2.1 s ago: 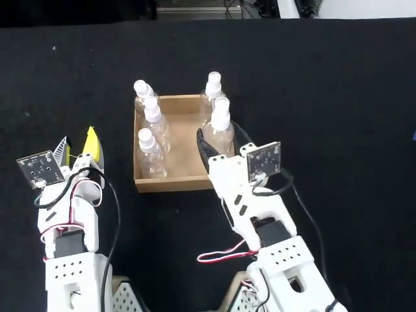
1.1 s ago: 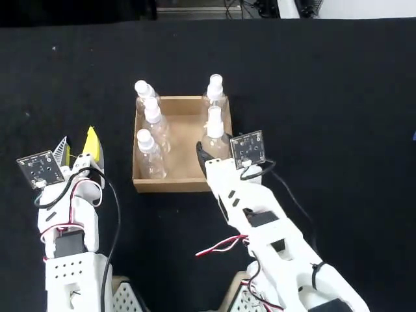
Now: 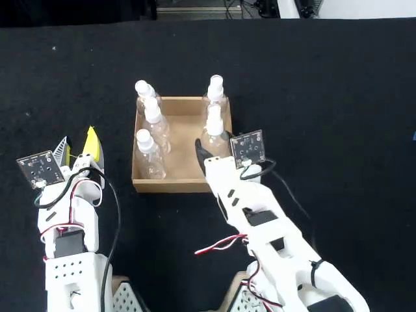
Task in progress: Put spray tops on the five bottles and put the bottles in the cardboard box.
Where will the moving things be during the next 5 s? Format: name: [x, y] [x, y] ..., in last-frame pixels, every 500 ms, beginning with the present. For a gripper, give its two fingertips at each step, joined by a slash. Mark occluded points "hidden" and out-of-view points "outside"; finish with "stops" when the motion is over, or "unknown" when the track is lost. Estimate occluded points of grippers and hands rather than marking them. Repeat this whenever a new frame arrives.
clear spray bottle: [214, 140] [216, 138] [215, 140] [214, 141] [216, 140] [218, 140] [220, 140] [220, 135] [213, 138] [206, 142] [198, 145]
clear spray bottle: [214, 107] [214, 107] [214, 107] [214, 107] [214, 107] [214, 107] [214, 107] [214, 107] [208, 106] [202, 106] [195, 106]
right gripper: [197, 138]/[226, 131] [198, 136]/[228, 132] [198, 140]/[228, 135] [197, 141]/[226, 135] [199, 140]/[228, 134] [201, 138]/[231, 133] [203, 137]/[235, 129] [203, 136]/[234, 125] [200, 133]/[232, 127] [197, 129]/[229, 129] [194, 126]/[227, 131]

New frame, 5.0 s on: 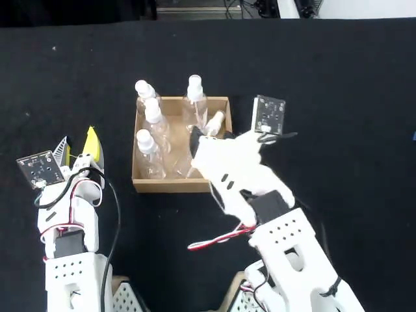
clear spray bottle: [198, 145] [198, 145] [198, 145] [198, 145] [198, 145] [198, 145] [198, 145] [198, 144] [198, 144] [211, 128] [254, 102]
clear spray bottle: [195, 106] [195, 106] [195, 106] [195, 106] [195, 106] [195, 106] [195, 106] [191, 105] [188, 104] [185, 107] [185, 106]
right gripper: [194, 126]/[227, 131] [182, 132]/[214, 139] [184, 138]/[214, 148] [185, 140]/[214, 151] [185, 141]/[213, 155] [185, 141]/[213, 155] [187, 141]/[212, 155] [187, 139]/[211, 153] [187, 137]/[210, 151] [200, 121]/[224, 134] [241, 96]/[268, 106]

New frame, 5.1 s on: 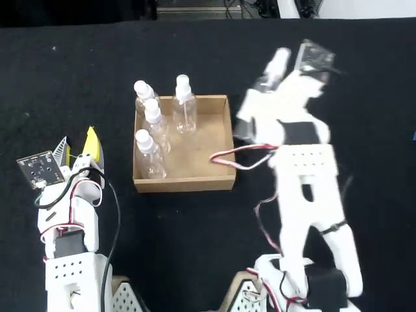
clear spray bottle: [262, 97] [359, 111] [393, 136] [388, 142] [383, 149] [380, 154] [380, 159] stops
right gripper: [250, 91]/[276, 101] [344, 109]/[372, 117] [378, 122]/[402, 140] [374, 129]/[400, 148] [370, 137]/[397, 156] [367, 141]/[397, 163] [363, 142]/[401, 168] [364, 143]/[407, 173] [377, 132]/[415, 169] [382, 131]/[415, 169] [378, 141]/[414, 174]

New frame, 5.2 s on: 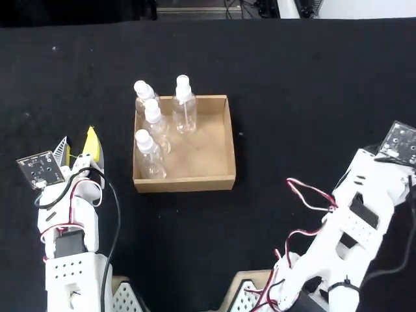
clear spray bottle: [381, 159] [381, 159] [381, 159] [381, 159] [380, 159] [378, 157] [372, 155] [359, 151] [288, 127] [232, 128] [218, 135]
right gripper: [377, 145]/[413, 176] [373, 144]/[411, 176] [373, 140]/[410, 174] [371, 141]/[406, 172] [367, 142]/[397, 168] [365, 140]/[391, 162] [366, 136]/[389, 156] [352, 131]/[378, 148] [272, 122]/[304, 126] [215, 126]/[247, 125] [202, 135]/[232, 132]

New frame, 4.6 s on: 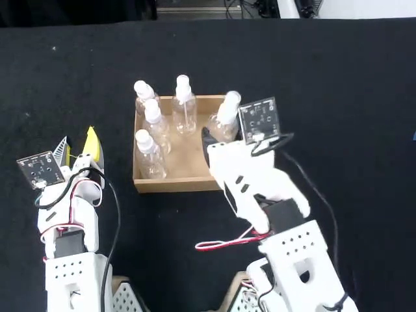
clear spray bottle: [222, 129] [217, 137] [214, 141] [215, 144] [215, 150] stops
left gripper: [67, 136]/[91, 127] [67, 136]/[91, 127] [67, 136]/[91, 127] [67, 136]/[91, 127] [67, 136]/[91, 127] [67, 136]/[91, 127] [67, 136]/[91, 127] [67, 137]/[87, 129] [68, 138]/[81, 133] [69, 140]/[75, 138] [62, 158]/[66, 155]
right gripper: [205, 127]/[236, 126] [201, 137]/[231, 133] [198, 144]/[228, 138] [199, 144]/[229, 138] [197, 146]/[231, 137] [196, 146]/[232, 137] [195, 143]/[232, 135] [217, 143]/[247, 136] [253, 145]/[273, 141] [289, 147]/[299, 147] [292, 175]/[298, 176]

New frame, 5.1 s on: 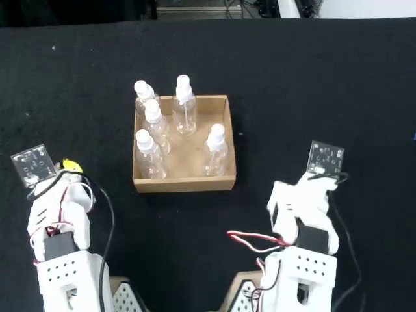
left gripper: [60, 162]/[64, 159] [68, 159]/[72, 157] [75, 161]/[80, 159] [85, 187]/[90, 186] [90, 197]/[94, 196] [107, 203]/[111, 203] [115, 206]/[120, 206] stops
right gripper: [291, 182]/[296, 183] [288, 197]/[293, 198] [288, 203]/[294, 205] [289, 207]/[294, 209] stops

